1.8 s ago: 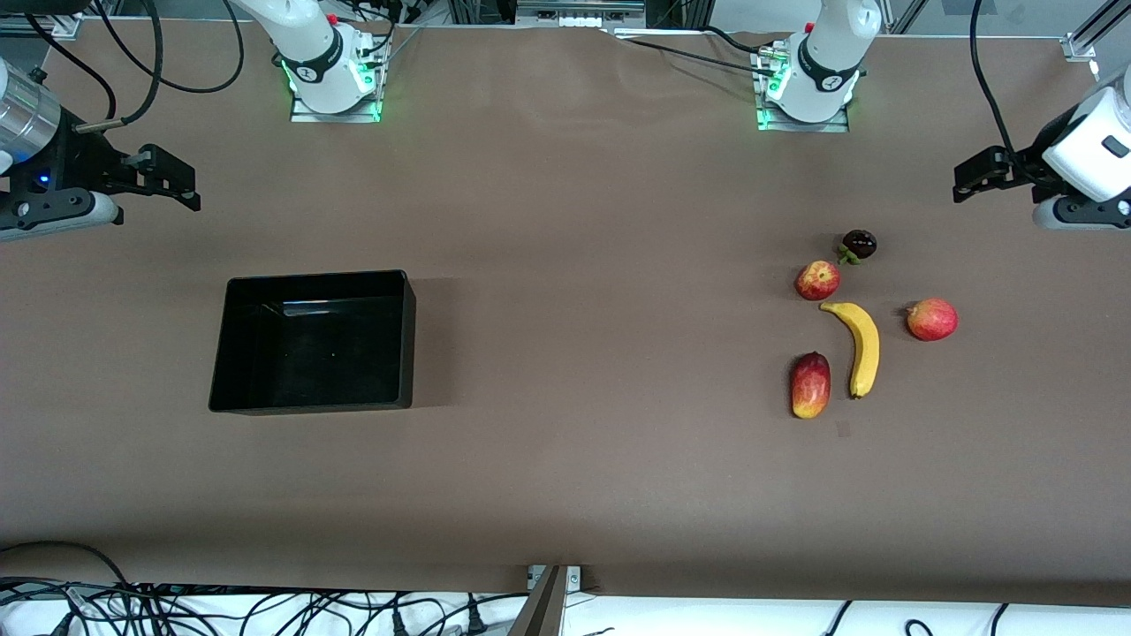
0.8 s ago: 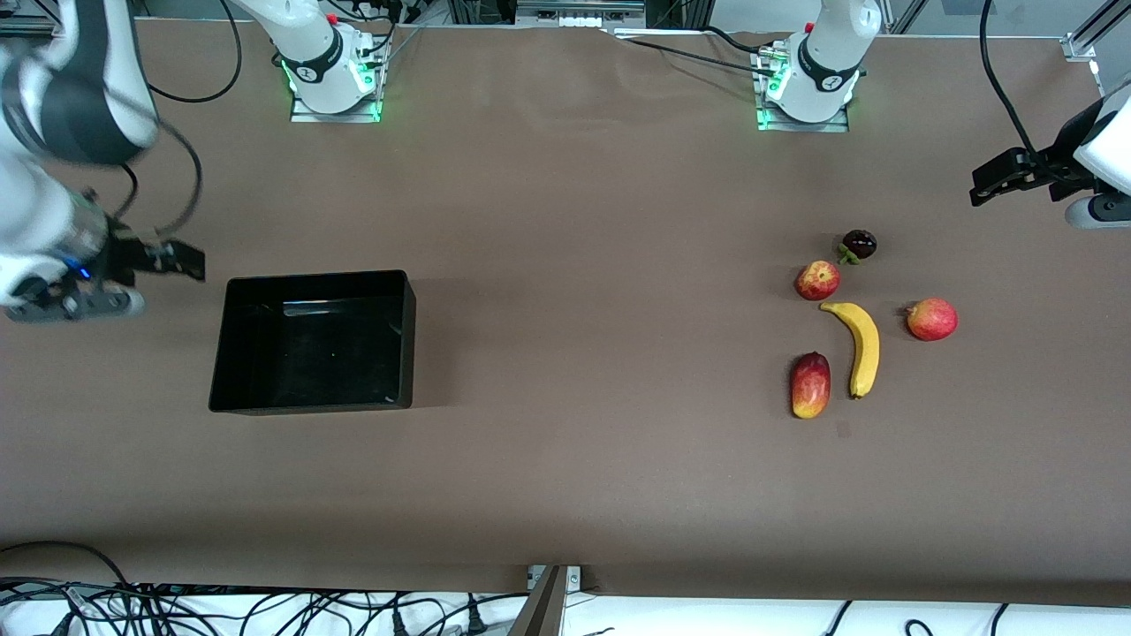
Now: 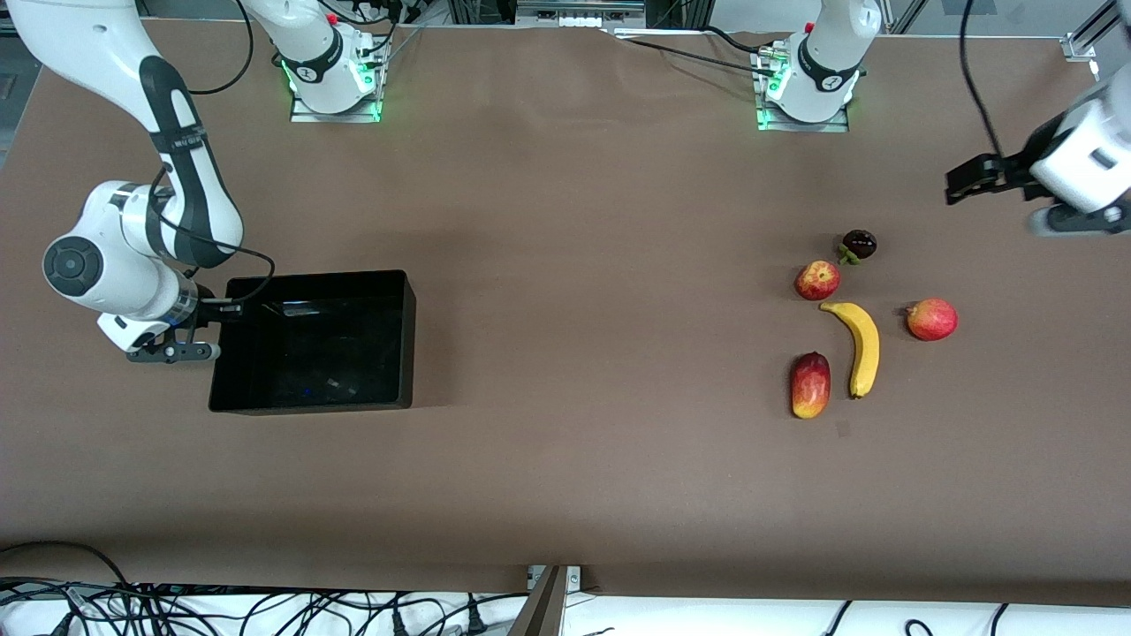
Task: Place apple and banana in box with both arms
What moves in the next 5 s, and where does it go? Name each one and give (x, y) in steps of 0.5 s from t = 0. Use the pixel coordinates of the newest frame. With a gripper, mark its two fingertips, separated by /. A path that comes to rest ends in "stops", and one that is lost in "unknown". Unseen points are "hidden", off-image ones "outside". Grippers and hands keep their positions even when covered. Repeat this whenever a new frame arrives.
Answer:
black box: (313, 341) (356, 344) (399, 346) (465, 344) (561, 337) (639, 329) (647, 325) stops
red-yellow apple: (818, 279) (818, 279) (818, 279) (825, 278) (841, 275) (844, 274) (798, 282) (749, 289) (703, 293) hidden (687, 290)
robot's left gripper: (950, 198)/(1020, 194) (875, 252)/(935, 254) (814, 272)/(863, 279) (799, 272)/(843, 285) (807, 271)/(837, 280) (851, 263)/(887, 273) (818, 267)/(856, 279) (735, 285)/(769, 295) (684, 281)/(715, 288) (671, 281)/(706, 287) (734, 280)/(785, 283)
robot's right gripper: (206, 322)/(253, 321) (233, 324)/(246, 324) (259, 342)/(262, 342) (402, 322)/(404, 321) (514, 305)/(516, 305) (552, 305)/(554, 305) (562, 300)/(571, 300) (490, 315)/(537, 319) (317, 307)/(374, 314) (201, 235)/(262, 240) (138, 203)/(203, 205)

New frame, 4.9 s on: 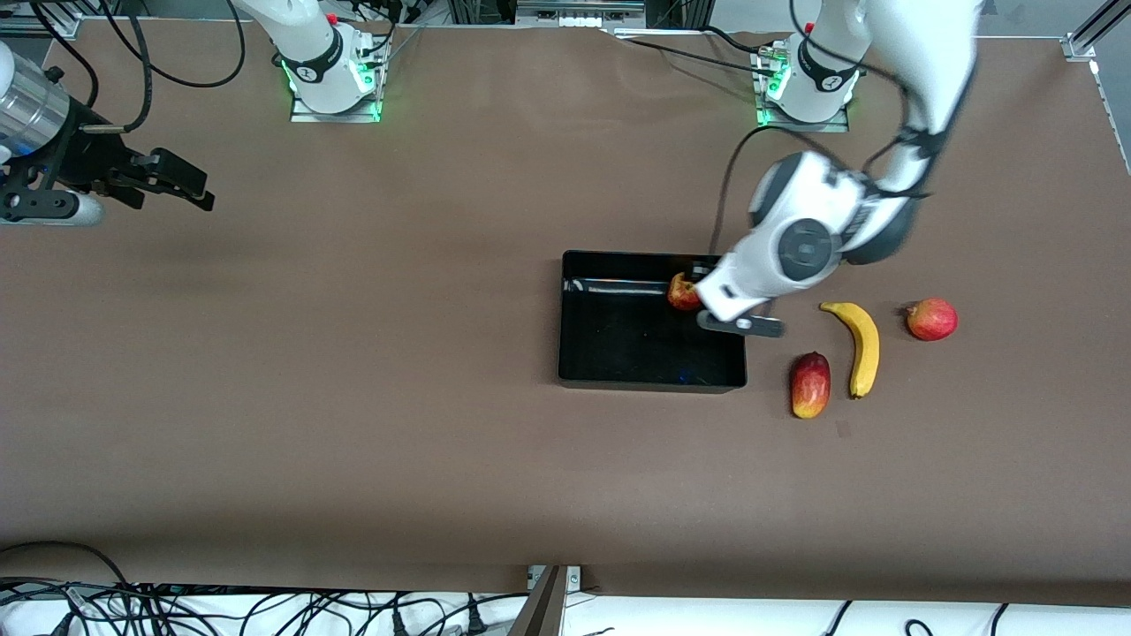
yellow banana: (859, 345) (859, 345) (859, 344) (858, 342) (871, 327) (788, 321) (674, 323) (630, 315) stops
robot's left gripper: (695, 279)/(743, 285) (847, 317)/(902, 310) (857, 348)/(906, 355) (850, 343)/(878, 348) (863, 332)/(880, 336) (835, 286)/(854, 291) (669, 320)/(687, 324) (630, 315)/(647, 319) (615, 315)/(642, 321) (720, 291)/(775, 295) (887, 248)/(950, 251)
robot's right gripper: (144, 203)/(208, 205) (132, 203)/(199, 206) (126, 199)/(194, 201) stops

